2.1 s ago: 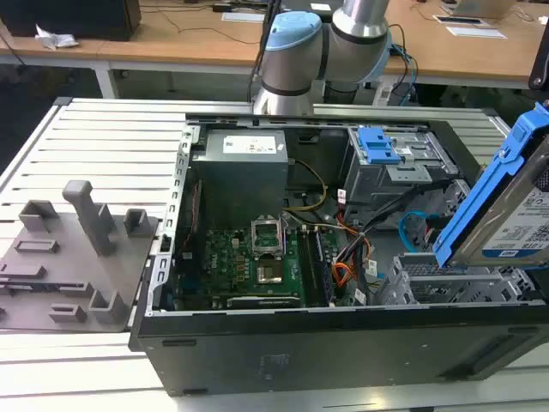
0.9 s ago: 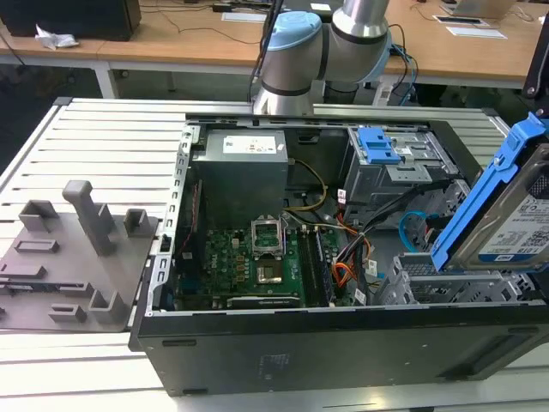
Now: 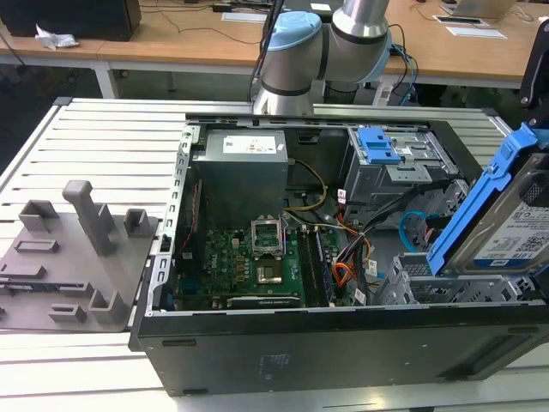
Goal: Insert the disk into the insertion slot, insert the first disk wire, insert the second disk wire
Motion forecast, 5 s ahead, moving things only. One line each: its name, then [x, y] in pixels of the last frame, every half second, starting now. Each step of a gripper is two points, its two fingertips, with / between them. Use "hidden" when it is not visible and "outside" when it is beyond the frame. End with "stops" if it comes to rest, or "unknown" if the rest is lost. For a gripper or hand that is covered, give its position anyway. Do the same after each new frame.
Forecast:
hard disk in blue caddy: [528, 205] [525, 208] [523, 211] [521, 215] [519, 217] [517, 219] [514, 217] [509, 210] [498, 208] [492, 215] [488, 219]
gripper: [519, 171]/[539, 195] [516, 176]/[535, 200] [514, 179]/[533, 203] [511, 182]/[530, 206] [510, 183]/[529, 207] [509, 185]/[527, 209] [506, 188]/[524, 212] [496, 178]/[513, 200] [485, 176]/[500, 197] [479, 184]/[493, 205] [474, 188]/[488, 209]

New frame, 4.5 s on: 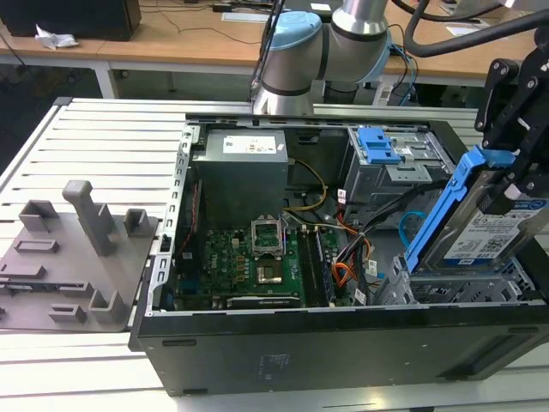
hard disk in blue caddy: [492, 215] [488, 219] [485, 222] [483, 225] [481, 227] [479, 231] [476, 235] [461, 254] [445, 274] [430, 293] [430, 293]
gripper: [479, 184]/[493, 205] [474, 188]/[488, 209] [471, 193]/[484, 213] [469, 195]/[482, 216] [467, 198]/[480, 219] [466, 200]/[479, 221] [462, 205]/[475, 226] [461, 207]/[474, 227] [461, 207]/[474, 228] [460, 204]/[476, 230] [467, 217]/[467, 218]

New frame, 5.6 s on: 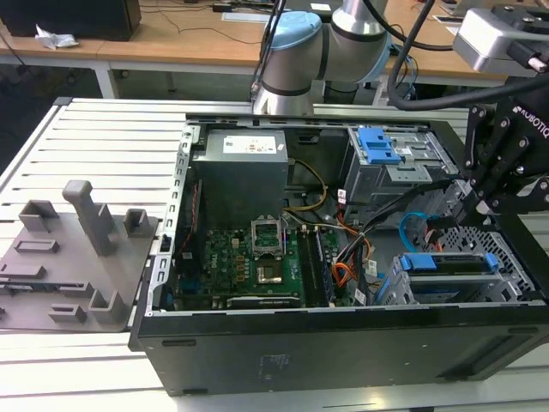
gripper: [469, 217]/[469, 218] [472, 219]/[473, 219] [469, 224]/[469, 225] [462, 234]/[462, 234] [460, 238]/[460, 238] [467, 238]/[467, 239] [468, 240]/[468, 241] stops

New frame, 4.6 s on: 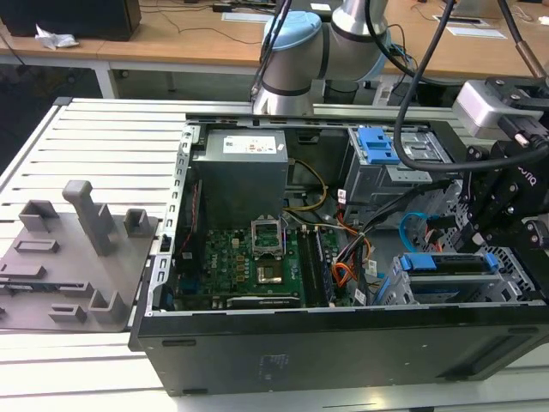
gripper: [466, 244]/[467, 244] [467, 244]/[467, 244] [476, 244]/[476, 244] [478, 240]/[478, 240] [478, 240]/[478, 240] [473, 231]/[484, 250] [471, 227]/[482, 246] [461, 211]/[472, 229] [459, 209]/[471, 226] stops

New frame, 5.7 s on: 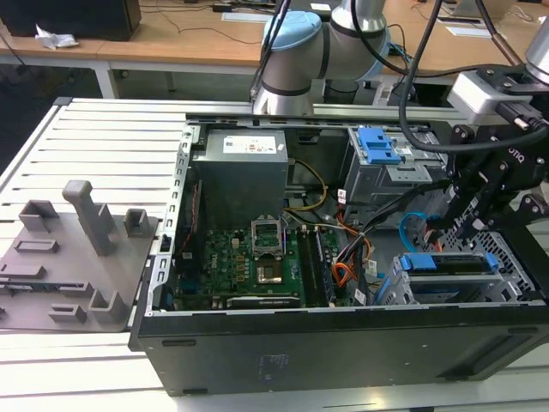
gripper: [453, 215]/[466, 232] [452, 217]/[465, 234] [455, 212]/[468, 229] [450, 208]/[463, 224] [447, 211]/[459, 227] [442, 214]/[454, 230] [442, 214]/[453, 230] [446, 220]/[449, 224] [446, 220]/[449, 224] [453, 220]/[456, 224] [453, 220]/[456, 224]

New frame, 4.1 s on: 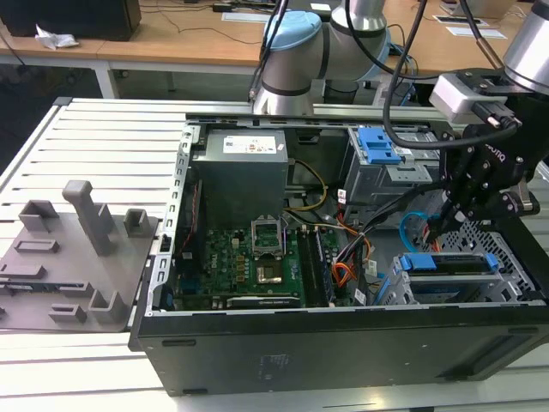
red and orange power cable with black connector: [440, 225] [443, 225] [447, 227] [453, 232] [458, 239] [462, 245] [464, 248] [466, 249] [467, 251] stops
gripper: [447, 220]/[450, 224] [453, 220]/[456, 224] [453, 221]/[456, 225] [457, 227]/[460, 231] [461, 234]/[464, 238] [464, 240]/[468, 245] [465, 242]/[468, 247] [469, 243]/[472, 248] [469, 245]/[471, 250] stops

